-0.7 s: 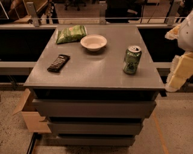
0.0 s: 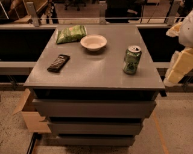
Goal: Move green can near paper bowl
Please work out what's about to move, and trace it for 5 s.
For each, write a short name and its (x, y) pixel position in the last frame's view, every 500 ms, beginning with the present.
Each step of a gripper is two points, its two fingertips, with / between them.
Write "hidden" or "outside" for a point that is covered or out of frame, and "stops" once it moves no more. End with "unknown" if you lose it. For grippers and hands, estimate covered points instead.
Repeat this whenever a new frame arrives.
green soda can: (132, 60) (132, 60) (132, 60) (132, 60) (132, 60) (132, 60) (132, 60) (130, 56) (134, 51) (138, 47) (134, 45)
robot gripper: (167, 84)/(167, 34) (161, 75)/(166, 33) (154, 70)/(163, 34) (147, 67)/(158, 36) (141, 66)/(153, 37) (136, 66)/(149, 38) (130, 63)/(140, 44) (128, 58)/(134, 46) (131, 52)/(135, 43) (135, 49)/(139, 39) (131, 46)/(135, 37)

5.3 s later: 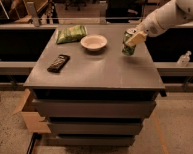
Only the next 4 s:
green soda can: (130, 42) (123, 40) (119, 39) (115, 39) (112, 39) stops
robot gripper: (127, 44)/(131, 34) (120, 42)/(124, 32) (116, 41)/(119, 31) (112, 41)/(115, 31) (110, 42)/(113, 31) (109, 42)/(111, 32) (109, 42)/(111, 32) (109, 46)/(113, 28) (109, 50)/(114, 23)

